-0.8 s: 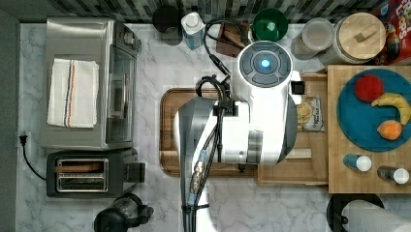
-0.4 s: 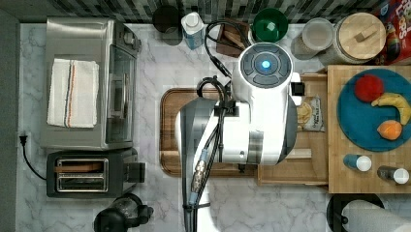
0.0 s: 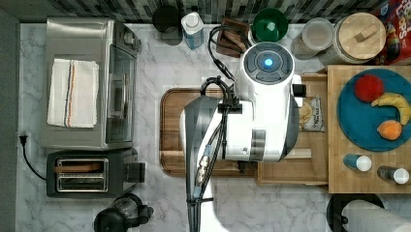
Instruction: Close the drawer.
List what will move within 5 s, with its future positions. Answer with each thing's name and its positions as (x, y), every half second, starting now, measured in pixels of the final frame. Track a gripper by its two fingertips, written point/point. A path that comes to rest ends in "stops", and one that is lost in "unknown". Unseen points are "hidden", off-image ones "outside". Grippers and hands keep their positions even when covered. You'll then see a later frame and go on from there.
wooden drawer with black handle: (293, 129) (293, 129) (293, 129) (293, 129) (293, 129) (293, 129) (293, 129) (298, 129) (311, 129) (332, 129) (351, 129)
small bag of potato chips: (295, 115) (295, 115) (295, 115) (295, 115) (295, 115) (295, 115) (295, 115) (300, 115) (313, 115) hidden hidden
pale rectangular bar: (293, 154) (293, 154) (293, 154) (293, 154) (293, 154) (293, 154) (293, 154) (297, 154) (311, 154) hidden hidden
gripper: (252, 115)/(245, 108) (255, 118)/(229, 104) (242, 107)/(214, 103) (217, 105)/(209, 106) (223, 113)/(218, 114) (234, 123)/(228, 123) (233, 123)/(228, 124) (240, 122)/(236, 123) (252, 122)/(247, 123) (278, 121)/(273, 122) (305, 122)/(300, 122)

